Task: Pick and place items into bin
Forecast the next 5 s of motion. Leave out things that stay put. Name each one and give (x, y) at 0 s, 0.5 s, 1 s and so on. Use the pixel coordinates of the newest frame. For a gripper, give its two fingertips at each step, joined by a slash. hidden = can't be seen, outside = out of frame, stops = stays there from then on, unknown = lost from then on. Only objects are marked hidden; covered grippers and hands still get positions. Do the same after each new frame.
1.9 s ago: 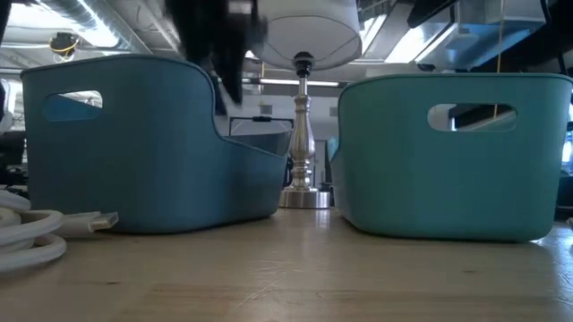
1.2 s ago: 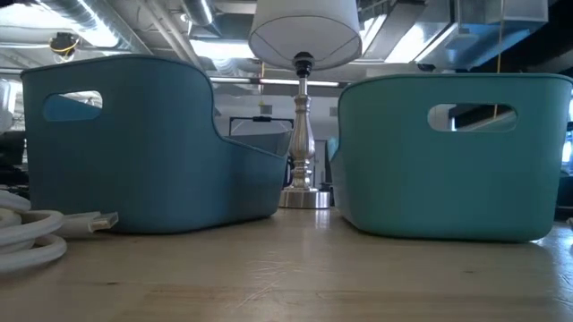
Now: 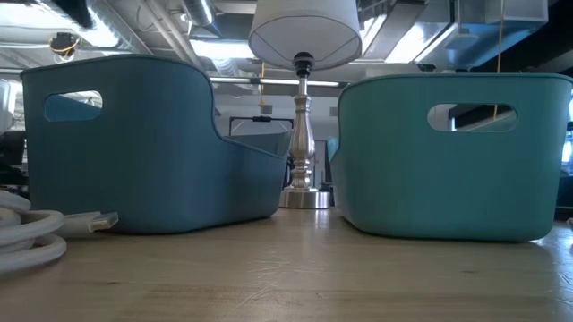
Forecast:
blue plastic bin: (154, 145) (154, 145) (154, 145) (154, 145) (167, 143) (172, 130) (170, 134) (168, 143) stops
left gripper: (82, 25)/(92, 27) (58, 121)/(81, 121) (73, 158)/(99, 158) (90, 173)/(117, 173) (108, 182)/(132, 182) (108, 183)/(131, 183) (103, 179)/(128, 179) (98, 174)/(125, 174) (90, 183)/(116, 183) (98, 195)/(125, 195) (109, 199)/(136, 199)

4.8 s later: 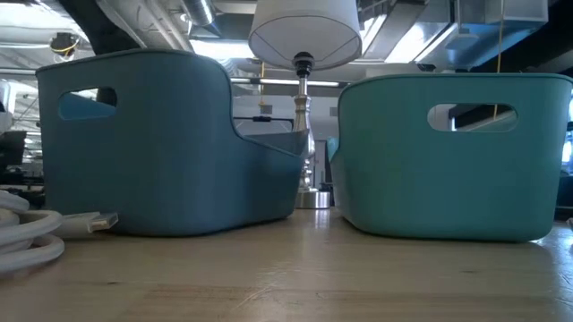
left gripper: (107, 199)/(134, 199) (112, 199)/(139, 199) (116, 200)/(143, 200) (122, 200)/(143, 200) (126, 200)/(143, 200) (133, 200)/(146, 200) (142, 199)/(156, 199) (138, 199)/(151, 199) (133, 199)/(147, 199) (126, 190)/(140, 190) (110, 147)/(126, 147)

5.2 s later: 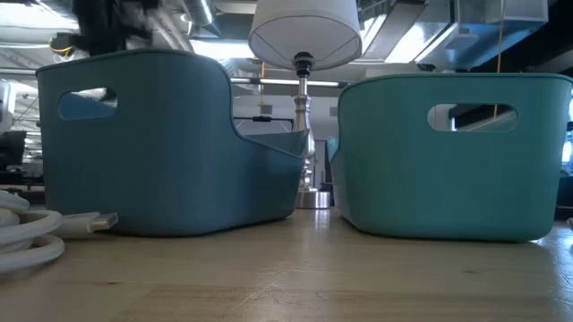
right gripper: outside outside outside outside outside outside outside outside outside (407, 121)/(421, 123) (430, 174)/(445, 177)

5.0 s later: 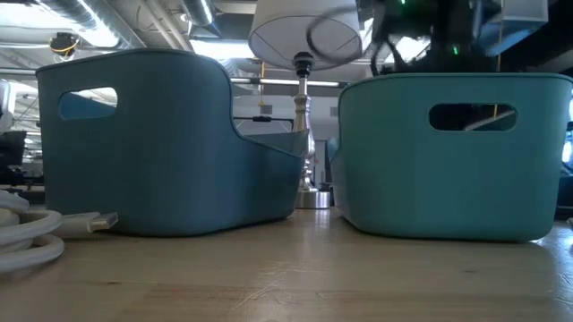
teal green plastic bin: (450, 157) (482, 127) (459, 154) stops
right gripper: (430, 174)/(445, 177) (448, 174)/(475, 179) (407, 157)/(439, 159) (452, 110)/(481, 113) (496, 83)/(522, 88) (450, 71)/(475, 77) (432, 130)/(460, 133) (430, 167)/(458, 170) (428, 188)/(455, 190) (425, 199)/(449, 200) (428, 193)/(448, 195)

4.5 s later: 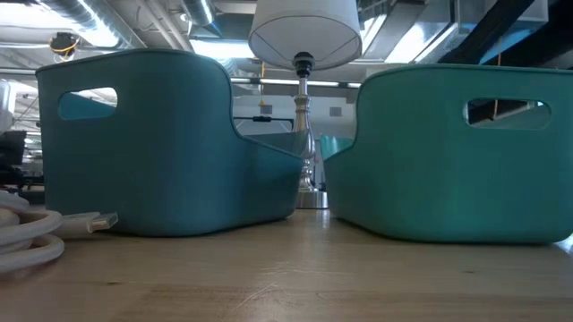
teal green plastic bin: (459, 154) (459, 154) (459, 154) (459, 154) (459, 154) (459, 154) (459, 154) (459, 154) (466, 150) (472, 150) (476, 152)
coiled white cable: hidden hidden hidden hidden (466, 121) (450, 38) (415, 48) (417, 98) hidden hidden hidden
right gripper: (425, 199)/(449, 200) (428, 193)/(448, 195) (431, 188)/(446, 190) (434, 183)/(445, 185) (460, 116)/(471, 118) (444, 44)/(456, 48) (410, 58)/(422, 62) (414, 103)/(427, 106) (429, 151)/(449, 154) (408, 152)/(434, 156) (390, 126)/(416, 130)

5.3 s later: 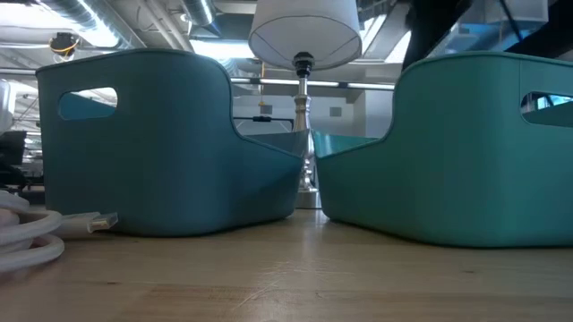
blue plastic bin: (168, 143) (168, 143) (190, 144) (217, 146) (227, 147) stops
left gripper: outside (52, 163)/(67, 159) (79, 165)/(93, 161) (112, 169)/(126, 163) (51, 171)/(66, 165) outside outside outside outside outside outside
right gripper: (401, 73)/(416, 76) (422, 38)/(430, 42) (428, 32)/(435, 36) (431, 33)/(437, 38) (471, 59)/(484, 64) (505, 89)/(526, 94) (516, 106)/(538, 111) (519, 112)/(542, 116) stops

